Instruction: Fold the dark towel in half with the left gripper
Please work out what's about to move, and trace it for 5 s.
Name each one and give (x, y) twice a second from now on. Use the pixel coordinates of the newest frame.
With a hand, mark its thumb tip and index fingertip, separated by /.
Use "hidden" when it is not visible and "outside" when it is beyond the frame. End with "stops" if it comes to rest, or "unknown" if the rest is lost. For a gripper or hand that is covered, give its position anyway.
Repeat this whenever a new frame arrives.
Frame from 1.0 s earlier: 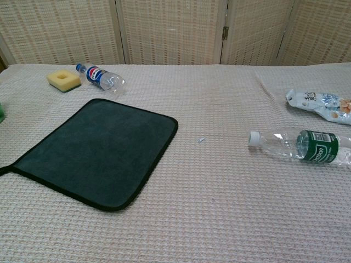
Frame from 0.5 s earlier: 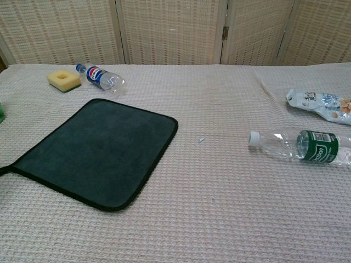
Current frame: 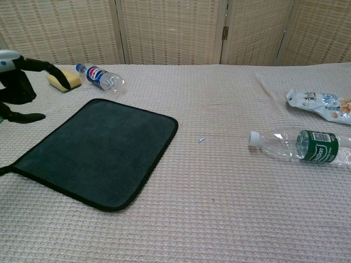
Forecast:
dark towel with yellow underside: (101, 152) (101, 152) (101, 152) (101, 152) (101, 152) (101, 152) (101, 151) (100, 151) (96, 158) (89, 164) (87, 166)
left robot hand: (44, 116)/(69, 88) (120, 106)/(134, 91) (128, 108)/(138, 98) (129, 110)/(137, 101) (130, 111)/(138, 105) (130, 115)/(136, 108) (129, 111)/(133, 106) (124, 112)/(127, 107) (106, 133)/(109, 127) (83, 151)/(87, 143) (71, 163)/(76, 155)

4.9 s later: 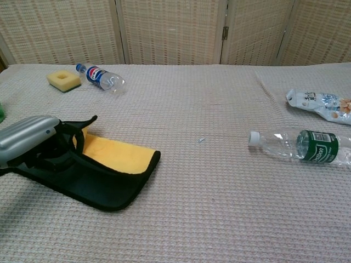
left robot hand: (73, 162)/(78, 155) (62, 167)/(68, 159) (60, 174)/(81, 149) (63, 143)/(82, 124) (93, 120)/(109, 115) (109, 113)/(124, 114) (99, 121)/(111, 124) (93, 123)/(102, 128) (90, 130)/(97, 131) (87, 132)/(91, 130) (81, 125)/(83, 123)

